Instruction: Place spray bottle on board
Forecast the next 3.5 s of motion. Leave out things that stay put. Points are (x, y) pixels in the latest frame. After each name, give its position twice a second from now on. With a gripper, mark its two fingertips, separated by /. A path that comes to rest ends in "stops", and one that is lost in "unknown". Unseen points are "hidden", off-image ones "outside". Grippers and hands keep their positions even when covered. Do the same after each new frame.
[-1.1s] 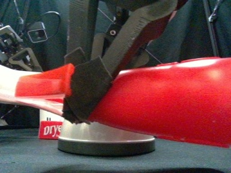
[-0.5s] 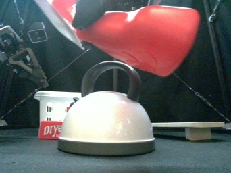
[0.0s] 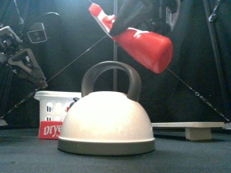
red spray bottle: (138, 45) (145, 65) (151, 83) (149, 92) (148, 101) (147, 109) (145, 112) (144, 114)
left gripper: (44, 87)/(47, 86) (43, 88)/(47, 86) (43, 89)/(46, 87) (42, 90)/(45, 88) stops
right gripper: (110, 33)/(113, 36) (125, 55)/(128, 57) (136, 74)/(140, 76) (135, 84)/(139, 86) (134, 95)/(138, 97) (134, 101)/(140, 104) (142, 94)/(150, 96) (148, 87)/(158, 90)

